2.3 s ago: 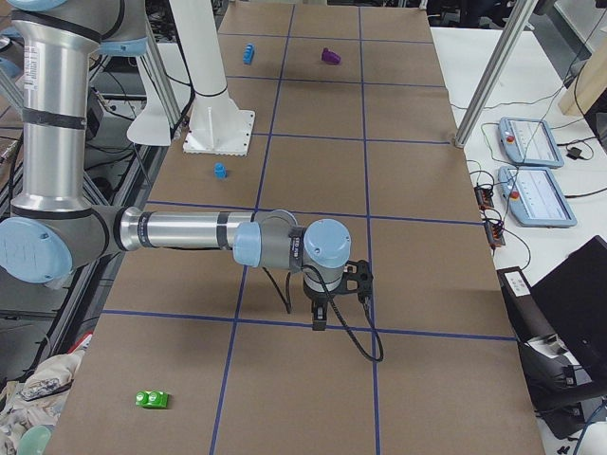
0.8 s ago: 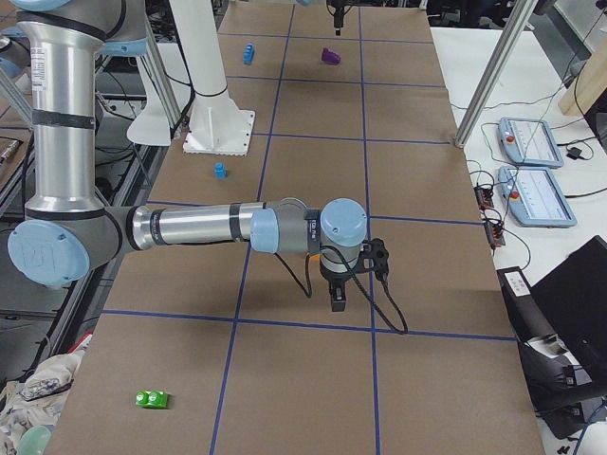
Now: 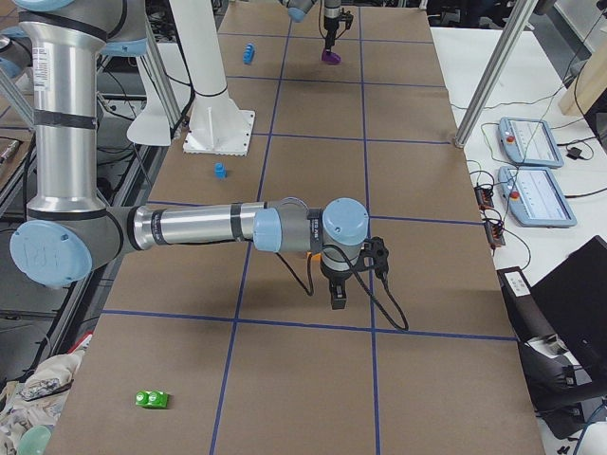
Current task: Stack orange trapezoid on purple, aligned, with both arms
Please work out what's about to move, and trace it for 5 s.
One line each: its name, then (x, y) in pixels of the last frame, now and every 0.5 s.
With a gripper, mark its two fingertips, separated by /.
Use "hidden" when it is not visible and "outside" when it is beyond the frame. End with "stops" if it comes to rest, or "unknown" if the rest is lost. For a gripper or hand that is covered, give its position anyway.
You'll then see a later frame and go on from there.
purple trapezoid block: (331, 57) (331, 57) (331, 58) (331, 59) (340, 85) (344, 118) (347, 133) stops
robot's left gripper: (331, 49)/(327, 58) (330, 55)/(326, 64) (327, 60)/(325, 64) (331, 61)/(330, 64) (337, 83)/(336, 87) (341, 119)/(339, 123) (345, 133)/(342, 138) (344, 135)/(341, 140) (348, 128)/(342, 140) (356, 118)/(349, 130) (358, 112)/(352, 125)
robot's right gripper: (332, 269)/(335, 302) (332, 268)/(335, 301) (332, 268)/(336, 301) (334, 267)/(338, 300) (334, 266)/(339, 299) (335, 266)/(339, 299) (335, 266)/(339, 298) (336, 264)/(339, 297) (336, 262)/(340, 295) (335, 252)/(337, 282) (327, 241)/(326, 268)

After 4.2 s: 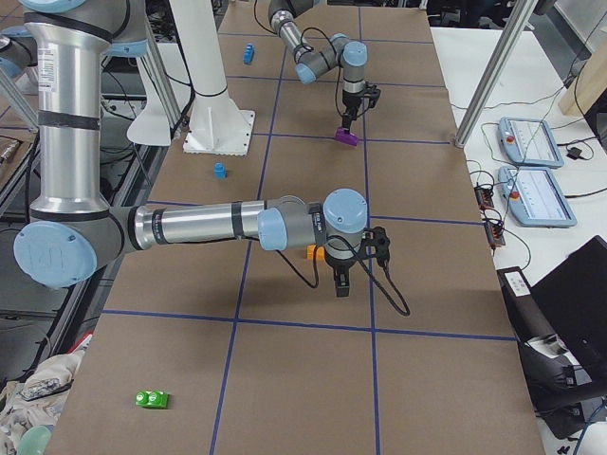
orange trapezoid block: (317, 253) (317, 253) (317, 253) (317, 253) (317, 249) (317, 245) (331, 210) (343, 167) (353, 127) (346, 121) (348, 122)
robot's left gripper: (353, 123)/(346, 135) (357, 114)/(351, 127) (359, 111)/(353, 123) (359, 110)/(353, 123) (359, 109)/(353, 122) (358, 106)/(352, 119) (358, 90)/(353, 101) (360, 61)/(354, 72) (361, 35)/(354, 45) stops
robot's right gripper: (337, 259)/(340, 290) (331, 245)/(331, 274) (324, 238)/(324, 263) (319, 240)/(320, 263) (317, 246)/(317, 265) (314, 246)/(315, 254) (332, 202)/(332, 210) (351, 146)/(351, 153) (349, 117)/(347, 123) (345, 123)/(342, 128) (347, 124)/(344, 128)

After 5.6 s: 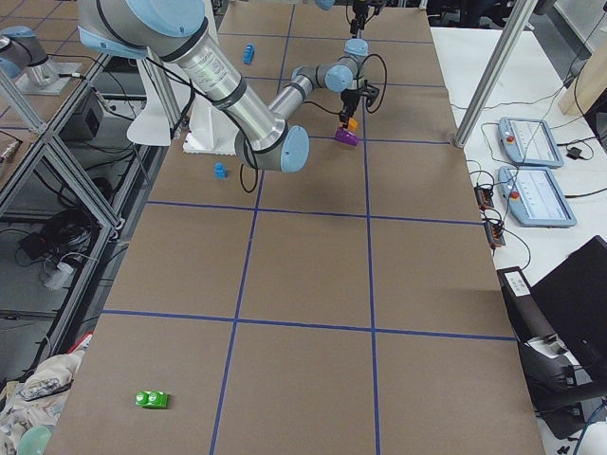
robot's left gripper: (360, 33)/(353, 43) (360, 33)/(353, 43) (360, 33)/(353, 43) (360, 34)/(353, 43) (360, 34)/(353, 44) (360, 34)/(353, 44) (362, 28)/(356, 38) (357, 12)/(350, 21) (349, 1)/(343, 10) outside/(338, 1) outside/(336, 2)
robot's right gripper: (348, 124)/(345, 129) (346, 126)/(343, 131) (344, 127)/(341, 132) (342, 130)/(339, 134) (340, 130)/(337, 135) (344, 122)/(337, 133) (357, 116)/(349, 132) (373, 173)/(374, 195) (361, 230)/(365, 258) (353, 270)/(357, 302) (342, 298)/(345, 333)

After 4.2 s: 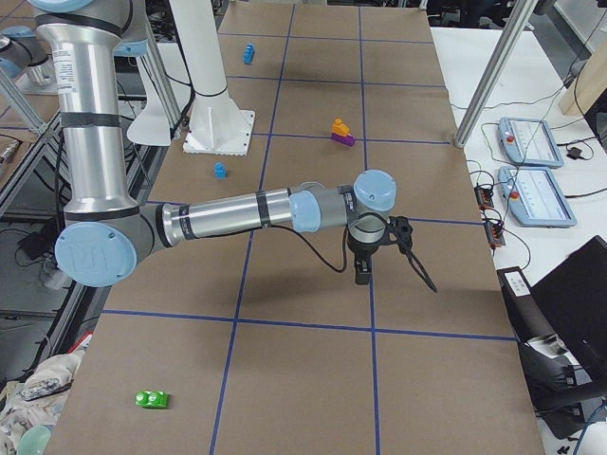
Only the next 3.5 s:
robot's right gripper: (356, 248)/(360, 277) (348, 288)/(353, 322) (335, 304)/(338, 340) (331, 304)/(334, 340) (331, 301)/(334, 337) (321, 297)/(324, 332) (326, 296)/(329, 332) (331, 299)/(335, 334)

